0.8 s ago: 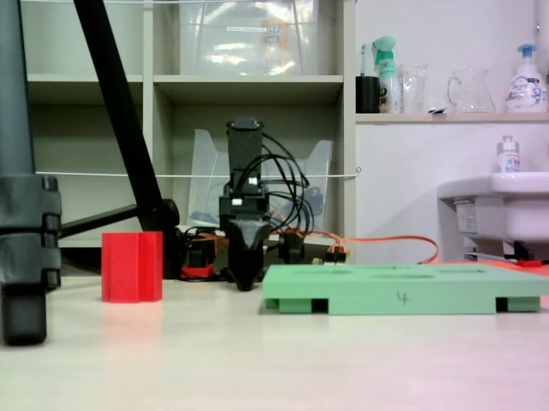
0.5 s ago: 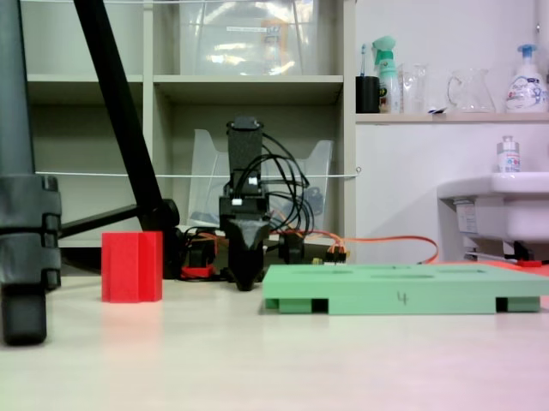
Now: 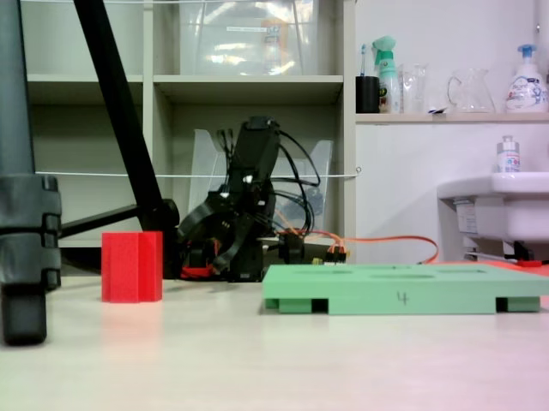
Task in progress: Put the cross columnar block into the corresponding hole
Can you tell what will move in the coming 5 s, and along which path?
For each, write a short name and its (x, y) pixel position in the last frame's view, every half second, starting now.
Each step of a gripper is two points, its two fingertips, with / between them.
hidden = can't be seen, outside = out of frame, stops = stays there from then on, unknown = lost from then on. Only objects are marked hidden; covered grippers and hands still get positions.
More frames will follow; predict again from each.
red cross-shaped block: (132, 267) (132, 267) (132, 267) (132, 267) (133, 264) (135, 261) (253, 202) (327, 209) (382, 231) (385, 236) (383, 239)
black robot gripper: (179, 247)/(216, 270) (148, 190)/(191, 207) (122, 185)/(177, 202) (99, 215)/(170, 235) (103, 225)/(170, 241) (107, 235)/(171, 247) (229, 180)/(287, 188) (298, 191)/(358, 193) (348, 214)/(411, 213) (353, 220)/(415, 219) (351, 223)/(413, 223)

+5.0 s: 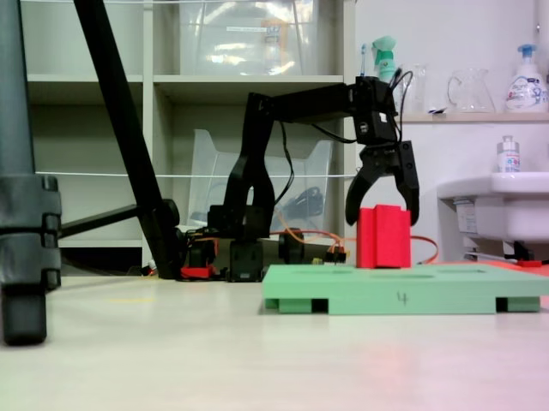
red cross-shaped block: (383, 239) (382, 231) (382, 235) (382, 240) (383, 239) (383, 238) (386, 239) (386, 246) (382, 257) (381, 262) (381, 262)
black robot gripper: (351, 223)/(413, 223) (348, 216)/(411, 214) (348, 218)/(411, 218) (350, 224)/(412, 225) (350, 222)/(413, 223) (351, 220)/(414, 221) (355, 223)/(417, 224) (356, 231)/(419, 233) (346, 235)/(413, 241) (354, 181)/(382, 186) (311, 176)/(309, 180)

